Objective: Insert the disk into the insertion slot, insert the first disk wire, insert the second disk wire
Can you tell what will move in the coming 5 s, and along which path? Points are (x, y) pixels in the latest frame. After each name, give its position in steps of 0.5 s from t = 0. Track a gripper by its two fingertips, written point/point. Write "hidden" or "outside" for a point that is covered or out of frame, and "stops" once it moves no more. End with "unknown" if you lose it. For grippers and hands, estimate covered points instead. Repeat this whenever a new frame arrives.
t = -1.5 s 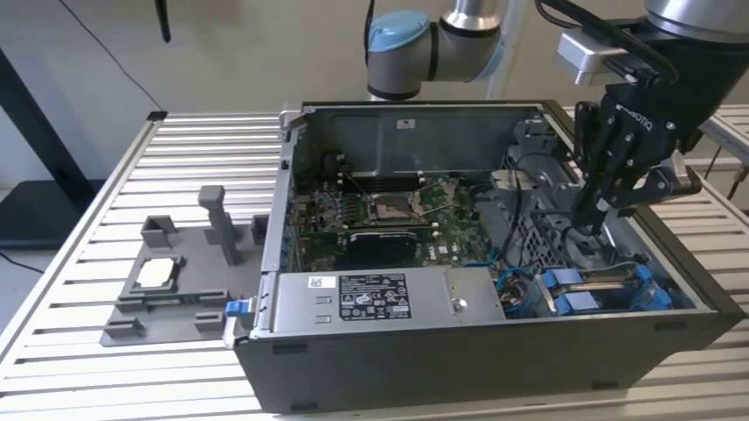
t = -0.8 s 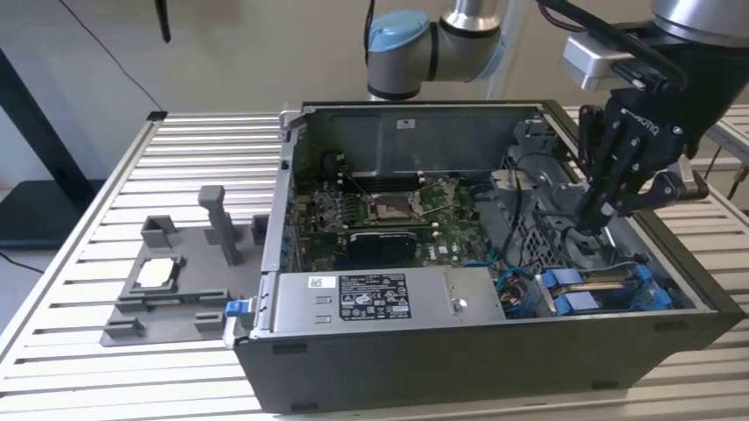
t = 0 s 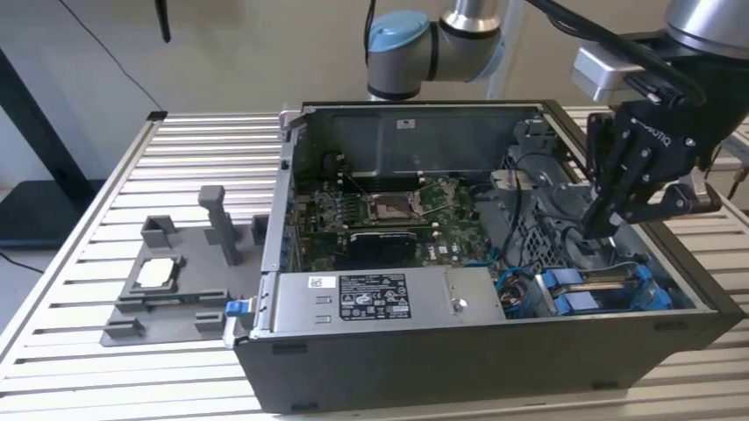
gripper: (594, 223)/(600, 230) (596, 228)/(601, 235) (595, 230)/(600, 237) (598, 233)/(603, 241) (602, 237)/(607, 244) (605, 240)/(611, 247) (609, 243)/(614, 250) (612, 246)/(618, 254) (616, 249)/(622, 257) stops

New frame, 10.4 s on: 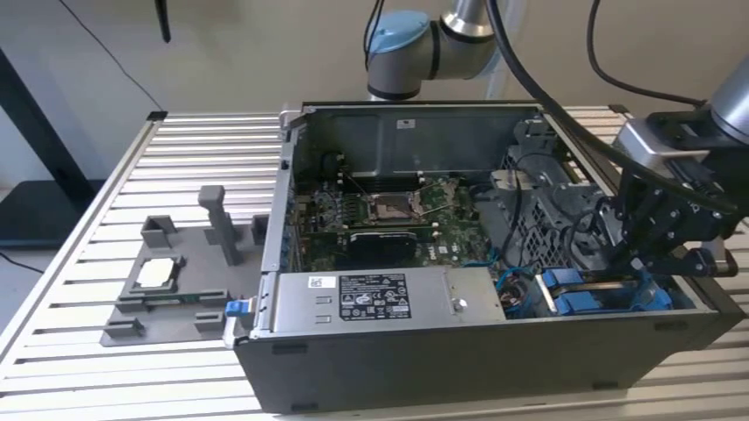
gripper: (615, 261)/(619, 268) (614, 261)/(618, 269) (614, 261)/(618, 269) (612, 258)/(621, 273) (613, 253)/(623, 272) (617, 246)/(628, 265) (623, 238)/(635, 257) (625, 235)/(637, 254) stops

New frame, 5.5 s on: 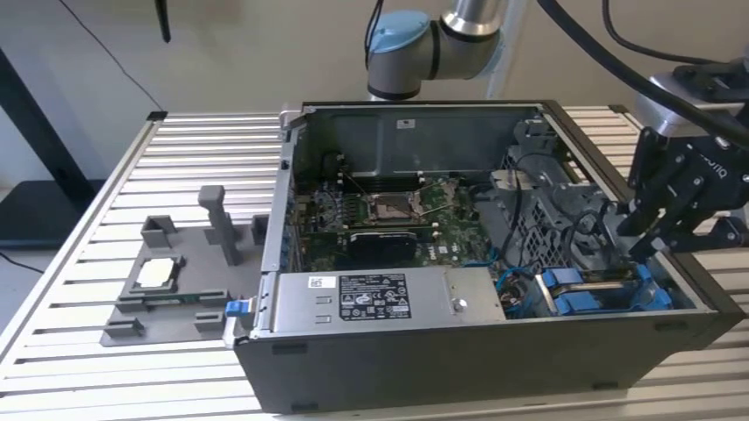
gripper: (626, 231)/(638, 250) (631, 223)/(644, 242) (637, 214)/(650, 233) (640, 205)/(653, 224) (632, 196)/(645, 214) (629, 194)/(641, 211) (625, 193)/(636, 211) (622, 195)/(632, 212) (622, 197)/(628, 207) stops

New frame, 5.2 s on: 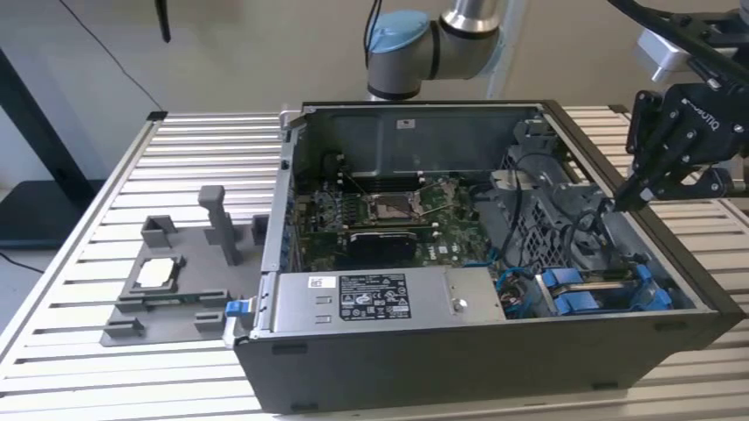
black disk cable with plug: (582, 225) (579, 222) (577, 219) (574, 216) (570, 214) (565, 213) (566, 216) (567, 220) stops
gripper: (624, 199)/(627, 204) (621, 197)/(624, 202) (614, 192)/(616, 197) (606, 189)/(608, 193) (596, 185)/(598, 189) (589, 184)/(592, 189) (592, 190)/(594, 194) (596, 199)/(599, 203) (601, 209)/(604, 213) (607, 219)/(610, 224) (609, 223)/(612, 227)

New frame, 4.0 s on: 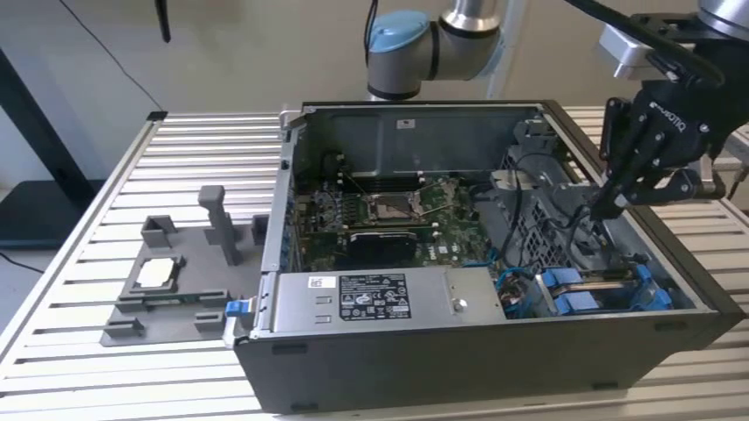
gripper: (601, 209)/(604, 213) (607, 219)/(610, 224) (609, 223)/(612, 227) (609, 223)/(612, 227) (609, 223)/(612, 228) (609, 225)/(613, 230) (608, 230)/(611, 235) (604, 237)/(607, 242) (601, 243)/(605, 247) (602, 249)/(605, 253) (603, 252)/(606, 257)

